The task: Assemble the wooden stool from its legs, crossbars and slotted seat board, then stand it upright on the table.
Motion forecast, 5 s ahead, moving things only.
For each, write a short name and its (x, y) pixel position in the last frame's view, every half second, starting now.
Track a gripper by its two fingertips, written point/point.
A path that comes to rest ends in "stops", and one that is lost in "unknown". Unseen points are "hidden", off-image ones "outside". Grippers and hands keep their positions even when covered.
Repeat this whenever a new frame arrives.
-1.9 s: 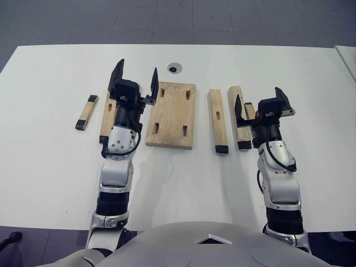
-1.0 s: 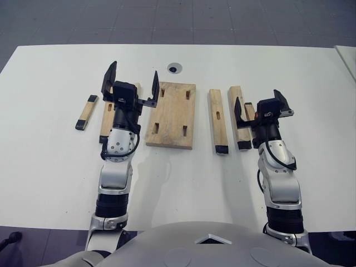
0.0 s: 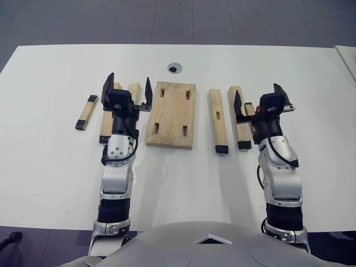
short wooden crossbar with black ends: (254, 120) (253, 120) (252, 112) (248, 90) (236, 73) (196, 76) (186, 87) (184, 89) (178, 91) (110, 79) (92, 89)
left gripper: (113, 72)/(148, 77) (112, 76)/(148, 81) (122, 75)/(153, 80) (150, 64)/(166, 74) (180, 55)/(181, 68) (204, 51)/(198, 66) (195, 53)/(189, 68) (186, 67)/(183, 75) (178, 71)/(176, 78) (102, 61)/(107, 62) (83, 73)/(89, 72)
right gripper: (237, 90)/(274, 83) (244, 114)/(272, 111) (247, 121)/(268, 119) (246, 103)/(262, 99) (237, 89)/(249, 83) (203, 94)/(213, 83) (195, 103)/(203, 92) (194, 107)/(204, 95) (193, 112)/(206, 96) (226, 97)/(254, 88) (232, 97)/(264, 89)

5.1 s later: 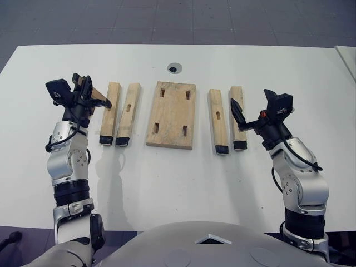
short wooden crossbar with black ends: (92, 92) (93, 95) (96, 95) (96, 95) (100, 95) (96, 95) (90, 93) (94, 95) (95, 95) (103, 68) (112, 41)
wooden leg with slot: (110, 113) (108, 115) (108, 115) (108, 115) (108, 115) (107, 115) (108, 114) (108, 114) (108, 114) (125, 89) (141, 63)
left gripper: (83, 77)/(89, 76) (85, 81)/(91, 81) (90, 82)/(95, 81) (90, 82)/(96, 81) (57, 43)/(81, 45) outside (48, 45)/(85, 44) (12, 41)/(59, 40) (78, 128)/(115, 126) (101, 109)/(127, 107) (123, 89)/(139, 88)
right gripper: (231, 98)/(264, 90) (230, 97)/(263, 87) (271, 67)/(325, 60) (276, 76)/(336, 72) (275, 73)/(332, 69) (271, 68)/(328, 63) (266, 70)/(322, 65) (262, 78)/(314, 73) (262, 79)/(314, 74) (244, 82)/(283, 79) (226, 85)/(252, 84)

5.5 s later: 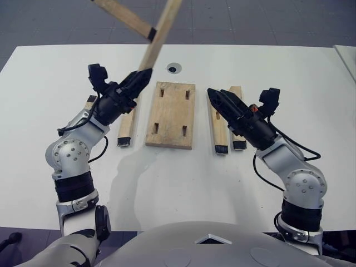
short wooden crossbar with black ends: (121, 14) (197, 14) (200, 27) (200, 31) (210, 30) (234, 29) (224, 41) (212, 57) (203, 62) (195, 67) (187, 72)
wooden leg with slot: (157, 38) (228, 44) (241, 58) (241, 65) (245, 68) (263, 72) (255, 80) (242, 76) (231, 76) (223, 77) (215, 78)
slotted wooden seat board: (171, 115) (171, 115) (171, 115) (171, 115) (171, 115) (171, 115) (171, 115) (170, 132) (168, 127) stops
left gripper: (146, 70)/(152, 69) (180, 81)/(194, 86) (182, 93)/(193, 102) (180, 96)/(191, 107) (166, 92)/(180, 102) (132, 83)/(156, 93) (125, 109)/(157, 126) (137, 113)/(151, 141) (136, 103)/(148, 130) stops
right gripper: (208, 88)/(221, 90) (206, 73)/(221, 62) (199, 74)/(210, 71) (197, 76)/(202, 77) (205, 75)/(208, 77) (226, 76)/(230, 76) (220, 84)/(221, 87) (212, 90)/(219, 84) (206, 91)/(214, 84) (201, 94)/(208, 85) (195, 96)/(203, 86)

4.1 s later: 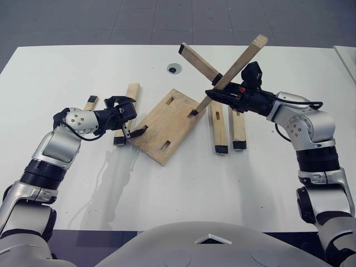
short wooden crossbar with black ends: (201, 63) (193, 68) (185, 73) (185, 73) (185, 72) (184, 70) (182, 67) (182, 65) (185, 65) stops
wooden leg with slot: (229, 76) (221, 77) (214, 78) (213, 77) (212, 76) (211, 74) (210, 70) (210, 68) (212, 69) stops
wooden leg with slot: (219, 121) (219, 121) (219, 121) (219, 121) (219, 121) (219, 122) (221, 123) (224, 125) stops
slotted wooden seat board: (167, 126) (169, 126) (170, 126) (171, 124) (171, 122) (171, 120) (169, 118) stops
left gripper: (136, 101)/(147, 127) (136, 101)/(149, 128) (137, 101)/(150, 128) (140, 101)/(153, 127) (143, 101)/(157, 127) (145, 100)/(160, 125) (145, 97)/(161, 122) (146, 95)/(163, 120) (143, 92)/(161, 116) (132, 87)/(152, 111) (117, 85)/(136, 108)
right gripper: (205, 92)/(213, 83) (200, 94)/(207, 85) (194, 97)/(201, 86) (194, 95)/(201, 85) (194, 93)/(201, 84) (194, 92)/(201, 83) outside outside outside outside (232, 124)/(260, 121)

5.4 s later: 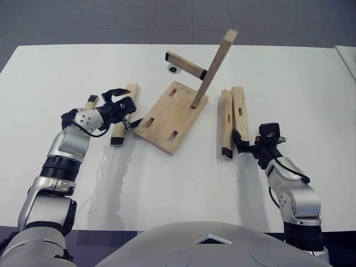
short wooden crossbar with black ends: (186, 65) (190, 65) (193, 65) (197, 65) stops
wooden leg with slot: (214, 69) (218, 64) (221, 59) (225, 53) (223, 51) stops
wooden leg with slot: (227, 124) (231, 124) (234, 124) (238, 124) (245, 122) stops
wooden leg with slot: (240, 118) (258, 81) (276, 44) (294, 7) (235, 16) (178, 55) (165, 74) (161, 75) (131, 50) (129, 63) (130, 66)
slotted wooden seat board: (172, 117) (183, 117) (194, 117) (205, 117) (209, 116) stops
left gripper: (131, 91)/(143, 118) (146, 99)/(159, 126) (162, 108)/(174, 134) (178, 116)/(190, 142) (174, 99)/(189, 117) (180, 81)/(192, 84) (181, 69)/(188, 72) (182, 76)/(187, 80) (151, 49)/(157, 47) (145, 61)/(154, 65) (145, 65)/(155, 70)
right gripper: (234, 130)/(263, 127) (250, 96)/(275, 96) (266, 62)/(287, 65) (283, 28)/(299, 34) (238, 53)/(252, 53) (209, 106)/(217, 95) (196, 117)/(204, 103) (193, 120)/(200, 105) (210, 130)/(215, 112) (199, 130)/(213, 109) (206, 129)/(223, 106)

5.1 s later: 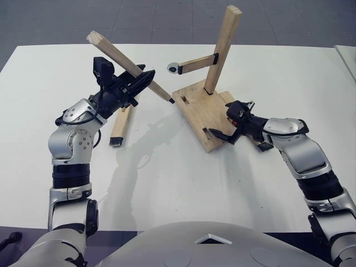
short wooden crossbar with black ends: (199, 63) (195, 62) (194, 62) (193, 71) (189, 83) (192, 82) (193, 81) (191, 81) (188, 81) stops
wooden leg with slot: (223, 50) (220, 50) (219, 50) (218, 55) (212, 65) (217, 65) (219, 65) (217, 64) (213, 64) stops
wooden leg with slot: (130, 67) (134, 67) (134, 67) (137, 70) (148, 85) (155, 85) (158, 86) (158, 85) (158, 86) (159, 84) (163, 83)
slotted wooden seat board: (210, 115) (205, 115) (204, 114) (206, 121) (204, 131) (205, 130) (206, 130) (205, 130) (204, 130) (204, 127) (204, 127)
left gripper: (145, 65)/(155, 71) (149, 66)/(159, 72) (149, 65)/(159, 71) (152, 68)/(162, 75) (161, 85)/(169, 93) (167, 85)/(175, 93) (170, 85)/(179, 92) (170, 84)/(179, 93) (170, 87)/(179, 96) (169, 85)/(178, 94) (173, 84)/(181, 94)
right gripper: (209, 129)/(225, 105) (202, 129)/(216, 102) (198, 130)/(211, 104) (203, 139)/(211, 111) (204, 150)/(211, 122) (204, 150)/(211, 122) (204, 150)/(211, 122) (203, 147)/(212, 118) (199, 141)/(212, 110) (192, 56)/(216, 13) (168, 77)/(175, 34)

